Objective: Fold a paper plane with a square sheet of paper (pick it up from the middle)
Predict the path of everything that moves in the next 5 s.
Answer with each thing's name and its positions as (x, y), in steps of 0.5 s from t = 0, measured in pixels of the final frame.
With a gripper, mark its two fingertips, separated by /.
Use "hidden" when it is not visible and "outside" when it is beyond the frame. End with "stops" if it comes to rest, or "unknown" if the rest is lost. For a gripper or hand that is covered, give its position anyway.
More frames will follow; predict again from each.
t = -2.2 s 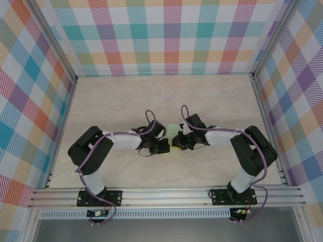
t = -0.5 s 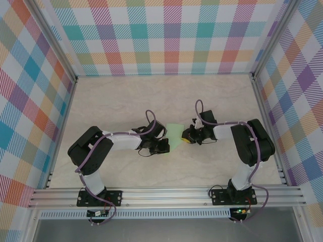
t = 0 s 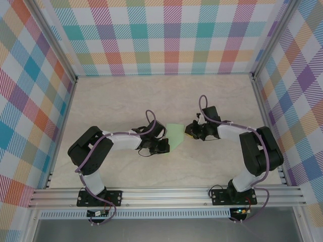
robot's left gripper: (168, 151)/(168, 151) (168, 151)/(168, 151) (173, 145)/(174, 144) (174, 149)/(176, 149) (172, 151)/(173, 151) (168, 155)/(169, 155) (161, 158)/(162, 157) (167, 140)/(168, 139) (163, 144)/(165, 144) (163, 144)/(165, 144) (160, 141)/(167, 140)
robot's right gripper: (185, 133)/(186, 134) (176, 141)/(177, 142) (176, 141)/(177, 142) (176, 141)/(177, 142) (177, 141)/(177, 142) (177, 141)/(177, 142) (176, 141)/(177, 141) (179, 135)/(183, 137) (181, 139)/(186, 142) (176, 136)/(180, 138) (176, 135)/(177, 136)

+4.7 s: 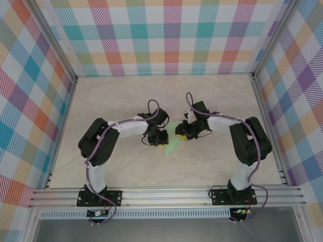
robot's left gripper: (163, 144)/(165, 144) (164, 142)/(171, 142) (163, 145)/(168, 145) (161, 142)/(165, 142) (162, 142)/(166, 141) (156, 138)/(162, 138) (157, 143)/(162, 142) (160, 144)/(162, 144) (160, 145)/(162, 145) (159, 143)/(164, 143) (161, 147)/(168, 148)
robot's right gripper: (175, 135)/(178, 137) (176, 136)/(178, 137) (174, 136)/(178, 137) (172, 135)/(176, 137) (173, 138)/(175, 138) (175, 140)/(175, 141) (171, 139)/(171, 139) stops

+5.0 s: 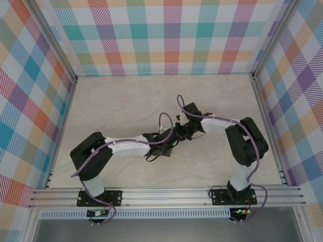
robot's left gripper: (161, 147)/(168, 149) (161, 145)/(166, 147) stops
robot's right gripper: (170, 138)/(170, 139) (169, 138)/(170, 138) (169, 138)/(170, 138) (174, 130)/(178, 132) (177, 134)/(179, 135) (166, 137)/(168, 138) (165, 134)/(166, 135) stops

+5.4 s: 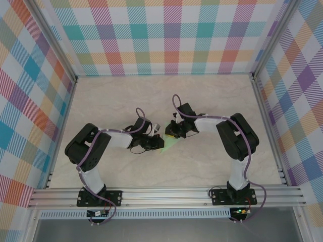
robot's left gripper: (164, 146)/(165, 146) (164, 146)/(164, 146) (164, 146)/(164, 146) (164, 146)/(164, 146) (164, 146)/(165, 146) (163, 146)/(163, 146) (162, 148)/(162, 147) (161, 149)/(162, 149) (160, 151)/(161, 151) stops

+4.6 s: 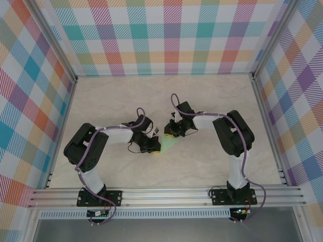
robot's left gripper: (160, 152)/(160, 152) (159, 153)/(160, 153) (154, 157)/(156, 157) (165, 143)/(167, 143) (164, 150)/(166, 149) (162, 152)/(164, 152) (158, 155)/(159, 155) (164, 142)/(166, 141) (164, 146)/(165, 146) stops

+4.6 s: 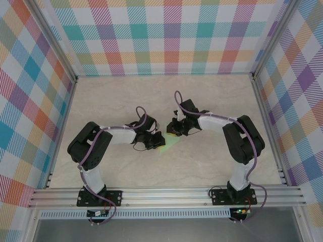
robot's right gripper: (166, 133)/(168, 133) (166, 139)/(167, 139) (168, 136)/(169, 136) (171, 131)/(172, 132) (175, 127)/(176, 127) (179, 122)/(180, 123) (181, 118)/(182, 119) (167, 137)/(167, 138) (169, 135)/(169, 135) (174, 129)/(174, 129) (176, 125)/(177, 125)

